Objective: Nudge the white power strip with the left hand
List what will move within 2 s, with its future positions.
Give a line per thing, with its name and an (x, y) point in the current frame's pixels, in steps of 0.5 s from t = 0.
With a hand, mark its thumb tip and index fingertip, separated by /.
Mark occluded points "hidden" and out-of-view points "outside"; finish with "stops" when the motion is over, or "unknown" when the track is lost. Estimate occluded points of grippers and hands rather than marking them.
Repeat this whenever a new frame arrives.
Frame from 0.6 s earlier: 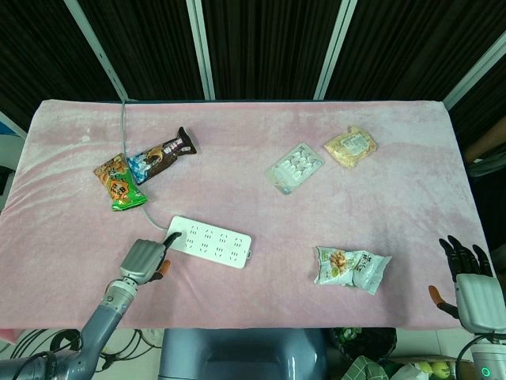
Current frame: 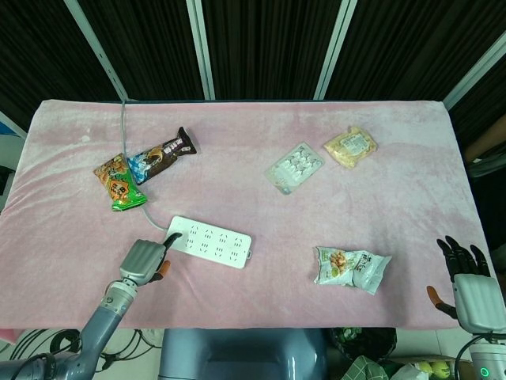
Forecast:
left robot hand: (168, 261)/(181, 234) (167, 260)/(179, 234) (167, 261)/(180, 234) (167, 256)/(179, 226) (168, 249)/(178, 215)

